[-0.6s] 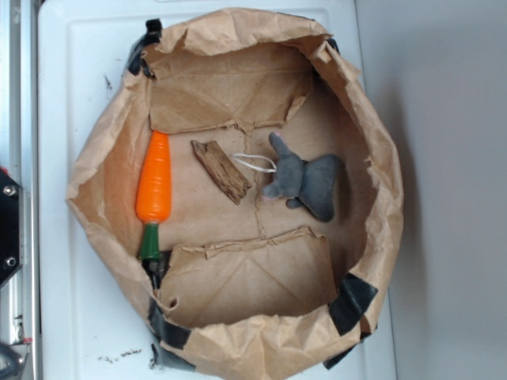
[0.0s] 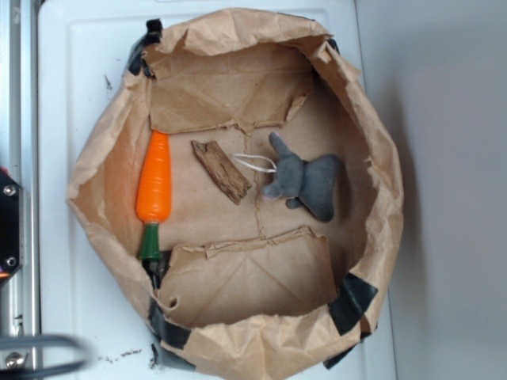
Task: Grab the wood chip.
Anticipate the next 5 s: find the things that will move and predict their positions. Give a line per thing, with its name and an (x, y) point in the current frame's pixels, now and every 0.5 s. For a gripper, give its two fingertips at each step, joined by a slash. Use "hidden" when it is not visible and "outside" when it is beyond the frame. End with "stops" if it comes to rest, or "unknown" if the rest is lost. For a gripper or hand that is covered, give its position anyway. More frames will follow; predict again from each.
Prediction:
gray plush rabbit: (306, 180) (306, 180) (306, 180) (306, 180) (306, 180) (306, 181) (304, 184) (290, 186) (269, 172) (243, 150) (244, 148)
black robot gripper: outside outside outside (225, 168)/(246, 121) (241, 188)/(257, 140) (258, 203)/(268, 158) (267, 199)/(276, 169) (266, 183)/(277, 154) (243, 171)/(260, 135) (201, 168)/(231, 122) (182, 175)/(212, 130)

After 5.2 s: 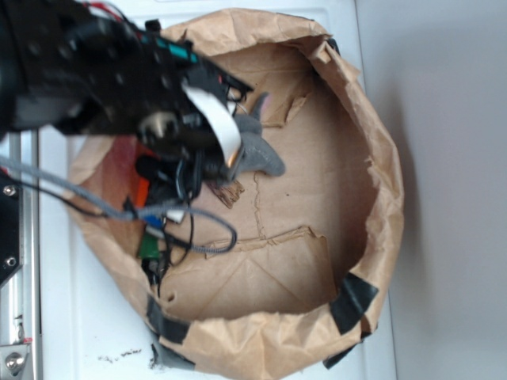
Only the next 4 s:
brown wood chip: (216, 173) (219, 174) (220, 177) (221, 177) (222, 178) (223, 178) (225, 175) (228, 170) (228, 168)
gray plush rabbit: (245, 148) (259, 147) (286, 154) (283, 158) (279, 163) (276, 168) (279, 167) (281, 167) (275, 170)
black robot gripper: (176, 179)/(204, 134) (214, 185)/(235, 139) (246, 192)/(263, 146) (234, 191)/(253, 147) (222, 189)/(243, 148) (211, 187)/(233, 149) (211, 182)/(228, 151) (212, 178)/(225, 152) (208, 176)/(221, 148)

